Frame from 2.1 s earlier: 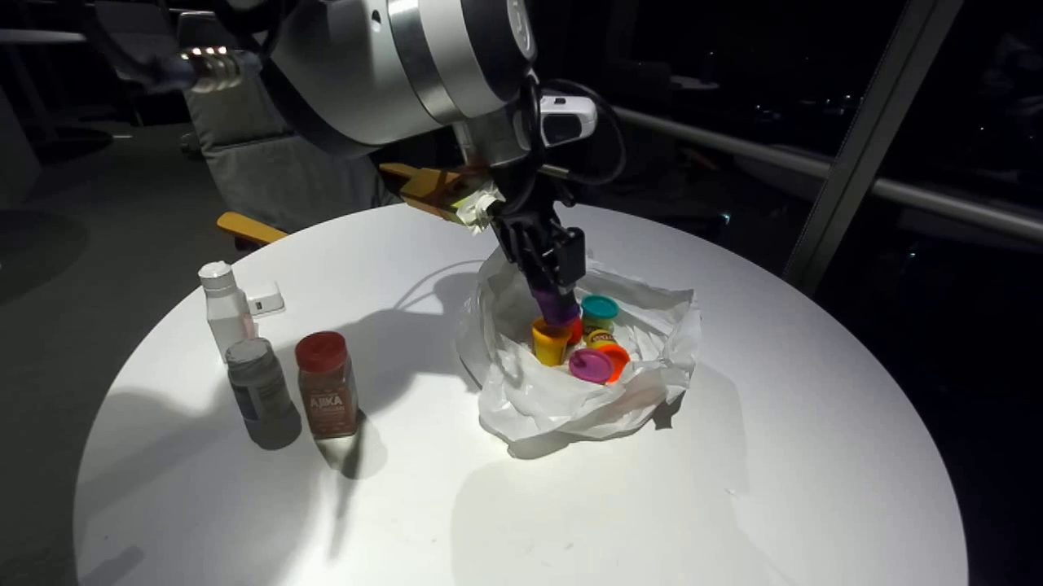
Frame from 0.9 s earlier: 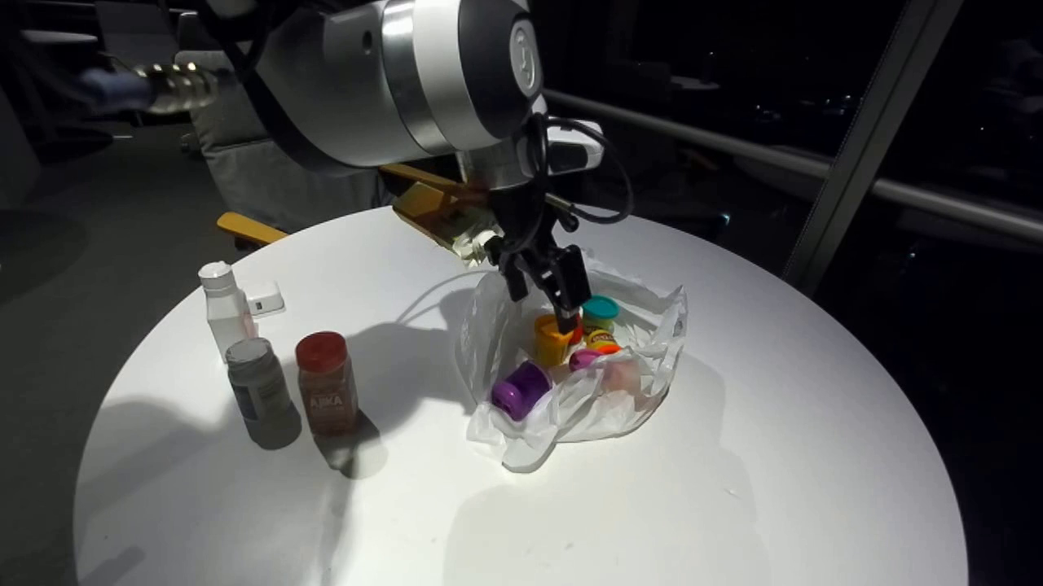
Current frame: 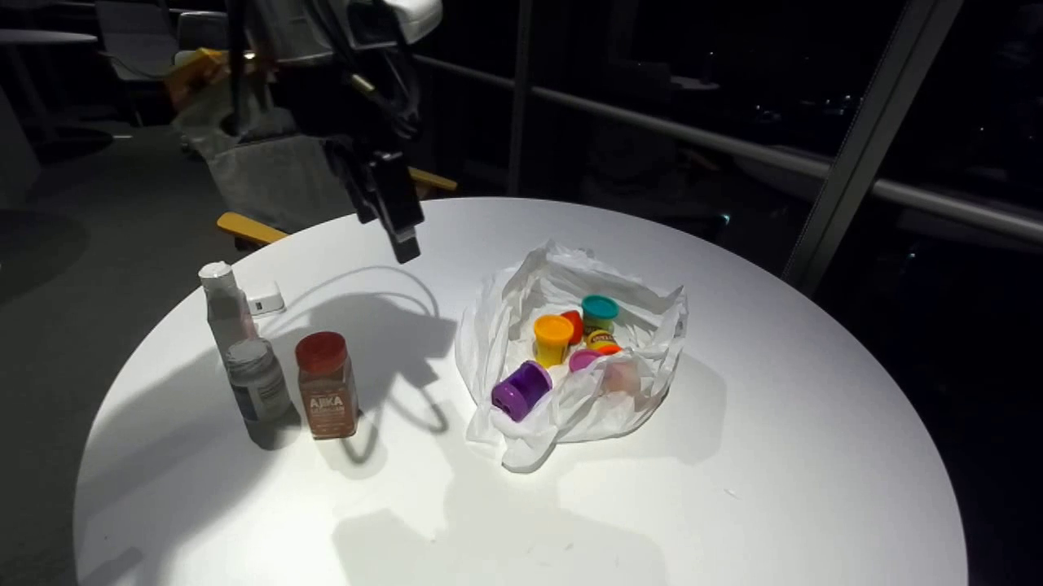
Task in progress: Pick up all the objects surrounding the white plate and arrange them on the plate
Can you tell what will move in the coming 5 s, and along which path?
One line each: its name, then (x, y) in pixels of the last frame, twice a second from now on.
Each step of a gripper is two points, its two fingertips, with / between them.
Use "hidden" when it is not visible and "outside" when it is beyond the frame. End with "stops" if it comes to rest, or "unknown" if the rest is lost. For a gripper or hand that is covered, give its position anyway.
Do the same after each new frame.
red-lidded spice jar: (328, 386) (328, 386) (328, 386) (328, 386) (328, 386) (358, 367) (409, 336) (509, 273) (596, 247) (621, 278) (638, 300)
gripper: (413, 255)/(374, 220) (350, 309)/(318, 272) (361, 362)/(334, 316) (349, 374)/(314, 335) (344, 374)/(303, 343) (354, 366)/(330, 349) (379, 355)/(357, 338) (543, 233)/(514, 221) (629, 222)/(598, 210) (643, 272)/(616, 258) (655, 283)/(630, 268)

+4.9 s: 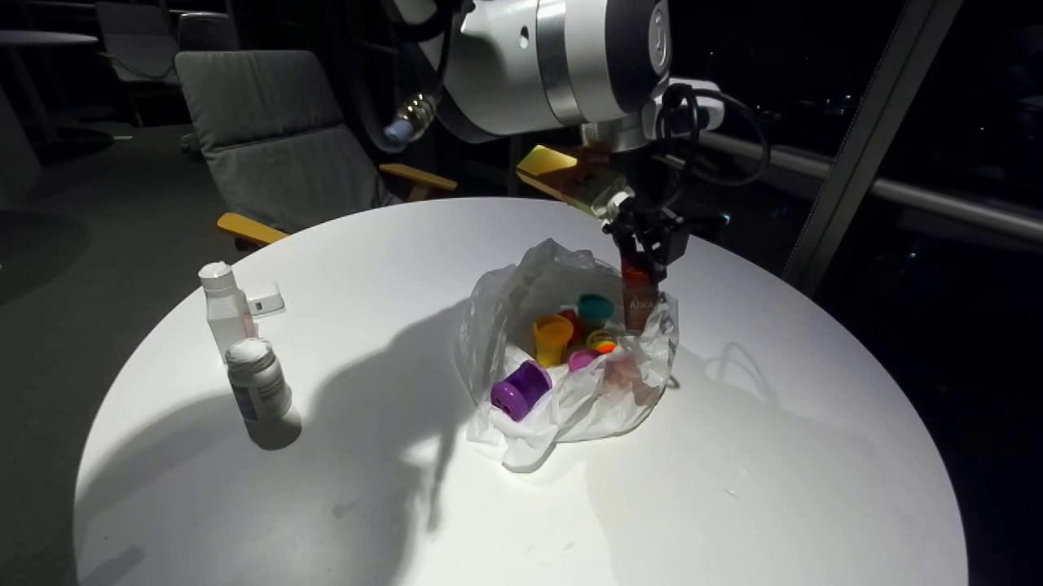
red-lidded spice jar: (639, 298) (634, 314) (649, 334) (628, 338) stops
round white pill bottle: (258, 381) (258, 381) (258, 381) (258, 381) (258, 381) (258, 381) (258, 381) (258, 381) (258, 382) (259, 383) (288, 366)
green tub with teal lid: (595, 314) (596, 316) (613, 324) hidden (613, 326) stops
gripper: (658, 281)/(632, 267) (650, 297)/(626, 282) (672, 322)/(643, 309) (621, 361)/(562, 350) (573, 243)/(512, 253) (439, 188)/(386, 187) (350, 251)/(302, 234) (300, 321)/(256, 294) (276, 349)/(235, 316) (272, 367)/(239, 334) (270, 373)/(252, 354)

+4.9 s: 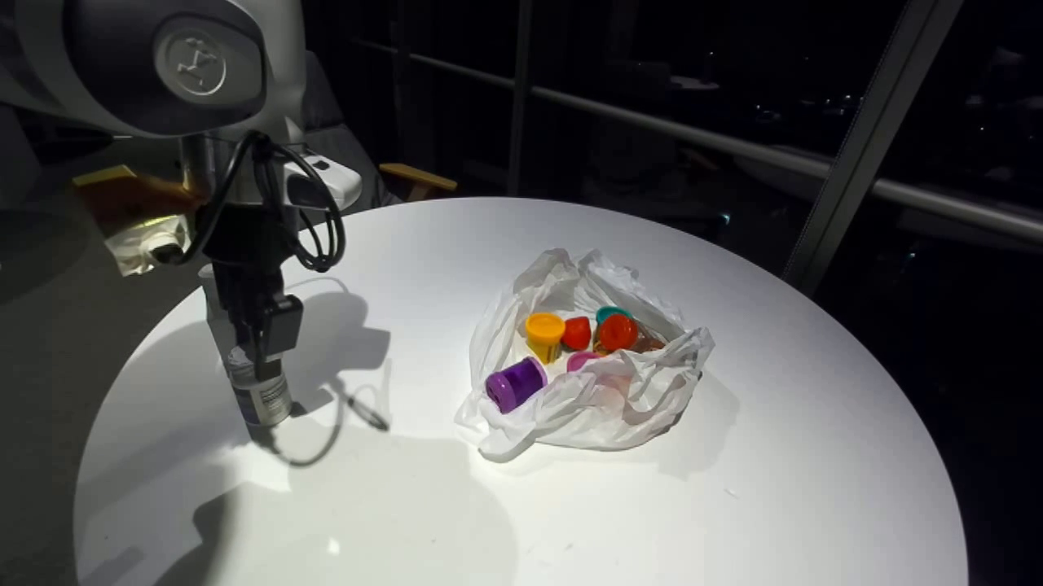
round white pill bottle: (259, 384) (366, 315) (459, 272) (530, 268) (580, 271) (573, 292) stops
gripper: (270, 374)/(251, 354) (322, 345)/(304, 327) (515, 231)/(491, 217) (587, 243)/(563, 230) (589, 268)/(567, 255) (586, 278)/(555, 264) (576, 164)/(527, 152) (416, 163)/(371, 151) (297, 246)/(253, 231) (253, 278)/(200, 266) (258, 292)/(196, 288)

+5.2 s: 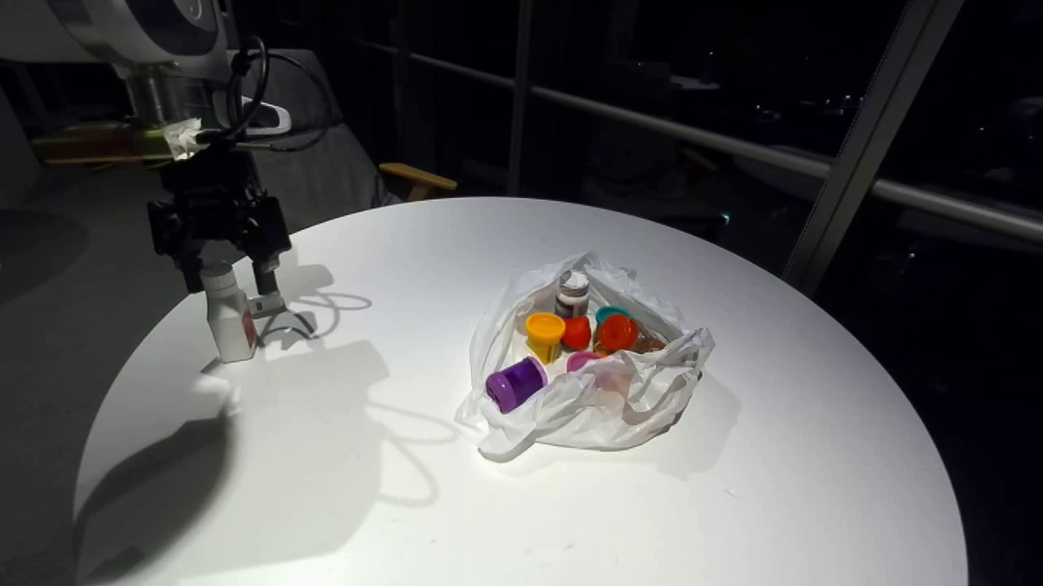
square white bottle with red label: (228, 313) (234, 314) (253, 317) (383, 308) (530, 296) (572, 281) (598, 265) (601, 299) (598, 302) stops
green tub with teal lid: (613, 326) (613, 326) (613, 326) (613, 326) (613, 326) (616, 319) (619, 311) (636, 309) stops
gripper: (269, 290)/(205, 289) (274, 285)/(218, 286) (263, 292)/(237, 293) (363, 255)/(340, 255) (544, 268)/(520, 267) (606, 263)/(584, 260) (605, 245)/(585, 240) (603, 292)/(585, 282) (623, 307)/(581, 286) (590, 201)/(534, 198) (413, 170)/(361, 161)

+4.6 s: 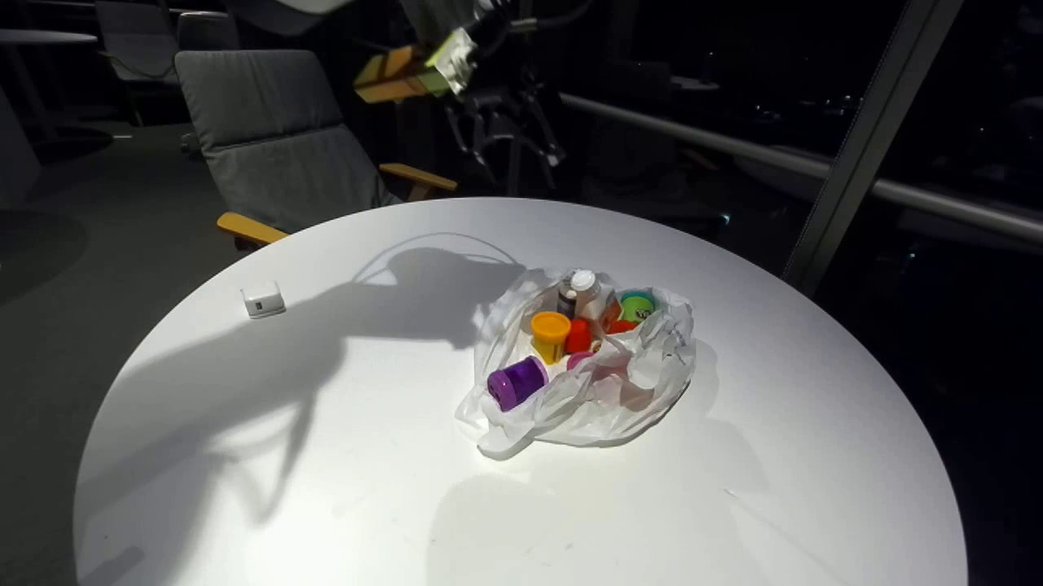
small white box: (262, 300) (262, 300) (262, 300) (262, 300) (268, 298) (276, 295) (284, 293) (380, 235) (477, 205) (549, 256) (567, 306)
gripper: (557, 181)/(503, 179) (388, 187)/(336, 175) (327, 257)/(264, 247) (285, 276)/(211, 275) (285, 284)/(215, 300) (290, 287)/(226, 308) (300, 283)/(267, 296) (376, 233)/(345, 244) (505, 191)/(473, 202) (576, 258)/(539, 265) (590, 291)/(552, 296)

